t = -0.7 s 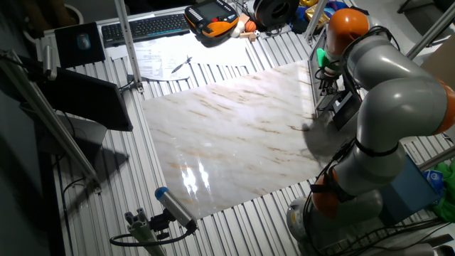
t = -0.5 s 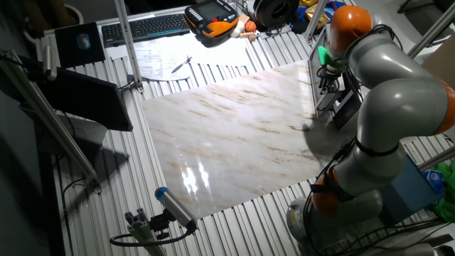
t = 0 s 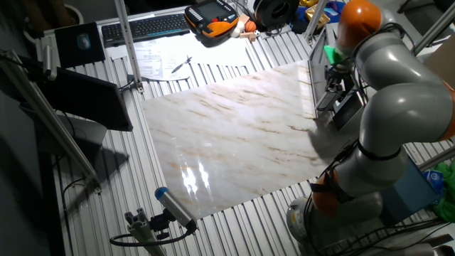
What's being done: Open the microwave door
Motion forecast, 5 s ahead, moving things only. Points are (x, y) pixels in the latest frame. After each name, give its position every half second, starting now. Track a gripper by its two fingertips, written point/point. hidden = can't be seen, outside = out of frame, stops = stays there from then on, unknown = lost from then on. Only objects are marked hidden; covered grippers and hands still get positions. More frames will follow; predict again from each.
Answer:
silver microwave door: (325, 72) (325, 72) (325, 72) (325, 72) (324, 72) (319, 71) (314, 70) stops
gripper: (327, 90)/(327, 90) (335, 88)/(335, 88) (341, 86)/(341, 86) (346, 85)/(346, 85) (345, 84)/(345, 84) (335, 81)/(335, 81) (332, 81)/(332, 81) (332, 86)/(332, 86) (330, 89)/(330, 89) stops

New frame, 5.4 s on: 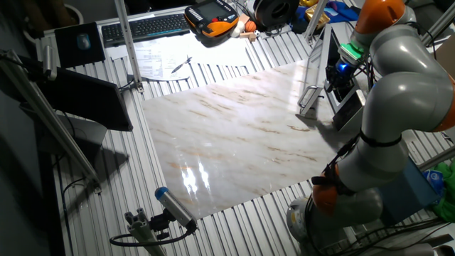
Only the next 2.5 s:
gripper: (328, 91)/(328, 91) (328, 91)/(328, 91) (328, 91)/(328, 91) (323, 88)/(323, 88) (307, 91)/(307, 91) (299, 97)/(299, 97)

